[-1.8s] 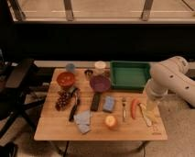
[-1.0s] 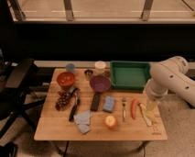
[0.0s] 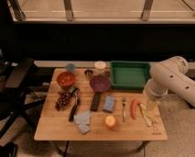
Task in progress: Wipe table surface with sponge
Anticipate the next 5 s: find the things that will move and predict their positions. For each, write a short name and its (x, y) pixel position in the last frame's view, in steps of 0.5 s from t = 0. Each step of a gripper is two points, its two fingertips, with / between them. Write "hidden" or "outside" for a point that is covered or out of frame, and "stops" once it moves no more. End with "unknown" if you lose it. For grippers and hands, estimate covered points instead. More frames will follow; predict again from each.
robot's right gripper: (150, 111)/(145, 93) (150, 111)/(145, 93) (146, 108)/(143, 90) (138, 107)/(137, 89) (136, 109)/(134, 91) (125, 112)/(122, 94) (118, 112)/(116, 95) (116, 112)/(114, 95) (112, 113)/(110, 97) (109, 114)/(107, 98) (111, 113)/(110, 99)

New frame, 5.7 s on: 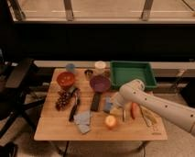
blue sponge: (109, 105) (111, 109) (113, 106) (109, 104) (108, 107) (114, 107) (112, 102) (109, 104) (111, 106) (113, 105) (114, 105)
robot's right gripper: (112, 108)/(111, 107) (114, 113)/(114, 112) (118, 109)/(118, 108) (111, 107)/(111, 106) (111, 113)/(110, 112) (121, 111)/(121, 110) (115, 107)/(115, 106) (113, 107)/(112, 106) (114, 111)/(114, 110) (115, 110)/(115, 109) (118, 109)/(117, 108)

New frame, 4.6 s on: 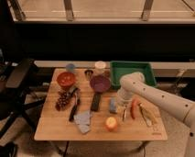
blue sponge: (114, 105) (114, 105) (111, 104) (107, 103) (106, 104) (107, 105) (116, 101) (117, 96) (111, 98) (109, 105) (111, 103)
robot's right gripper: (117, 110)/(117, 109) (118, 109)/(117, 108) (116, 104)/(116, 103) (111, 105)/(110, 104) (110, 109)/(109, 108) (110, 109)/(109, 108) (120, 106)/(120, 105) (120, 99)/(120, 98) (113, 101)/(113, 100) (114, 112)/(114, 111) (124, 117)/(124, 116)

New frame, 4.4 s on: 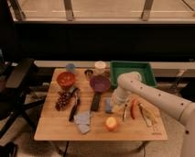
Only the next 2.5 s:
blue sponge: (109, 105) (111, 103) (113, 102) (111, 101) (110, 111) (118, 109)
robot's right gripper: (113, 109)/(113, 108) (122, 118)/(122, 117) (123, 109)/(122, 108) (115, 105)/(114, 104) (114, 116)/(114, 114) (121, 114)/(121, 112)

